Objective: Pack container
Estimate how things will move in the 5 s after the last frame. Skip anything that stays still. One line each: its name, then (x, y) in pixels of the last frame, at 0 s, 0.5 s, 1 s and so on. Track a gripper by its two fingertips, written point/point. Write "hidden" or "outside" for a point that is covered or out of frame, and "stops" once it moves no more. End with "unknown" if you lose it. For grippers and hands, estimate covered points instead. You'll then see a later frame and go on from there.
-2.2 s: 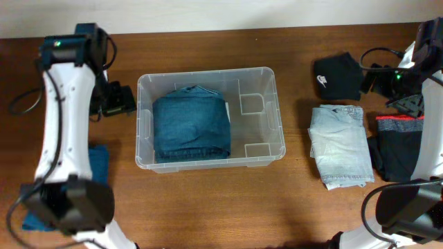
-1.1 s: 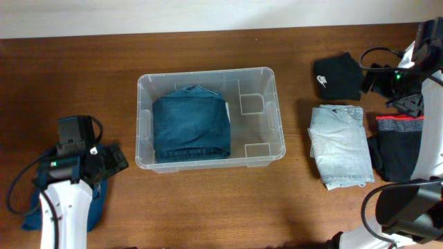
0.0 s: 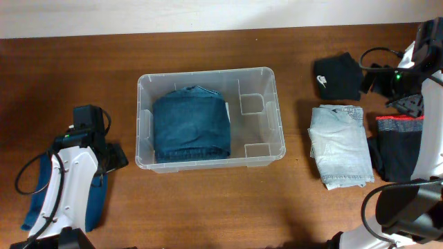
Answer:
robot's left gripper: (81, 179)/(114, 164) (80, 175)/(114, 165) (79, 177)/(115, 175) (84, 182)/(119, 178) (89, 189)/(122, 182) (88, 188)/(122, 181) (73, 196)/(106, 185) (70, 194)/(102, 183) (65, 193)/(98, 181) (64, 193)/(91, 182) (78, 185)/(82, 184)

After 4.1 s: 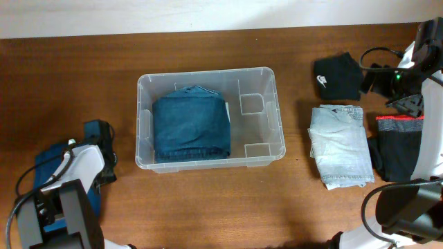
dark blue shirt: (64, 186) (62, 186) (61, 187) (63, 181) (74, 152) (67, 116) (78, 87) (128, 72) (223, 79) (261, 66) (234, 66)
robot's left gripper: (64, 194)/(95, 183) (66, 192)/(89, 182) (80, 184)/(81, 184) (82, 182)/(84, 181) (81, 146)/(83, 145) (62, 135)/(64, 133) (72, 107)/(74, 106) (119, 81)/(122, 81) (220, 83)/(223, 84) (240, 58)/(242, 60) (225, 72)/(227, 74)

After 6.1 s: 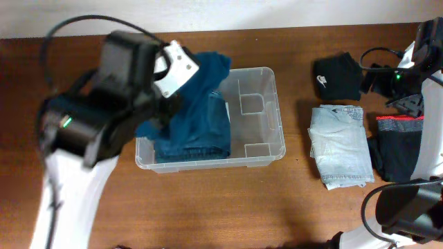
dark blue shirt: (190, 104) (211, 98) (237, 82) (251, 90) (257, 103) (251, 115) (246, 123) stops
robot's left gripper: (166, 86)/(168, 88) (192, 84)/(195, 86) (228, 64)/(231, 65) (244, 75)/(247, 75) (250, 89)/(252, 89) (241, 102)/(244, 101) (238, 112)/(242, 111) (222, 109)/(251, 109) (201, 76)/(231, 81) (245, 118)/(245, 118) (249, 119)/(249, 119)

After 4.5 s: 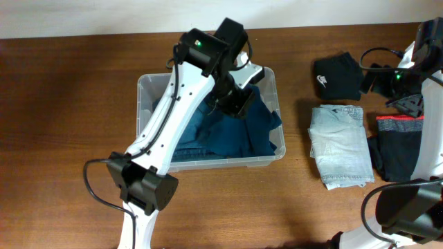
robot's left gripper: (245, 118)/(245, 118) (249, 119)/(249, 119) (246, 125)/(246, 125) (246, 121)/(246, 121) (251, 93)/(251, 93) (249, 106)/(249, 106) (249, 106)/(249, 106) (220, 107)/(220, 107) (217, 126)/(217, 126) (217, 137)/(217, 137) (214, 94)/(227, 99)

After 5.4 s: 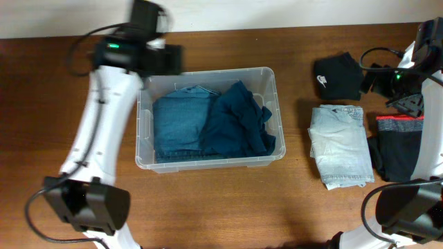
robot's left gripper: (130, 63)/(168, 60) (56, 86)/(89, 64) (47, 90)/(78, 66) stops
robot's right gripper: (362, 90)/(396, 108) (362, 90)/(396, 108) (359, 80)/(391, 100) (385, 89)/(405, 122) (349, 111)/(381, 122) (338, 107)/(370, 106) (333, 109)/(364, 107) (326, 115)/(357, 113) (332, 122)/(362, 120) (342, 121)/(371, 124) (334, 134)/(361, 138)

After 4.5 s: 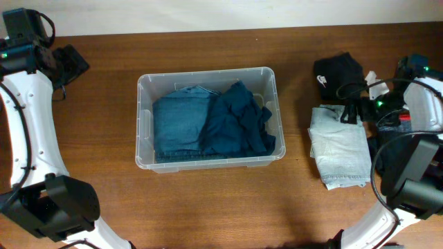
robot's right gripper: (342, 121)/(371, 124) (334, 134)/(361, 138) (323, 116)/(345, 127) (326, 115)/(348, 126) (331, 119)/(355, 133) (362, 100)/(391, 122) (369, 130)/(389, 163) (354, 149)/(366, 180) (347, 159)/(353, 189) (362, 163)/(366, 194) (360, 157)/(362, 185)

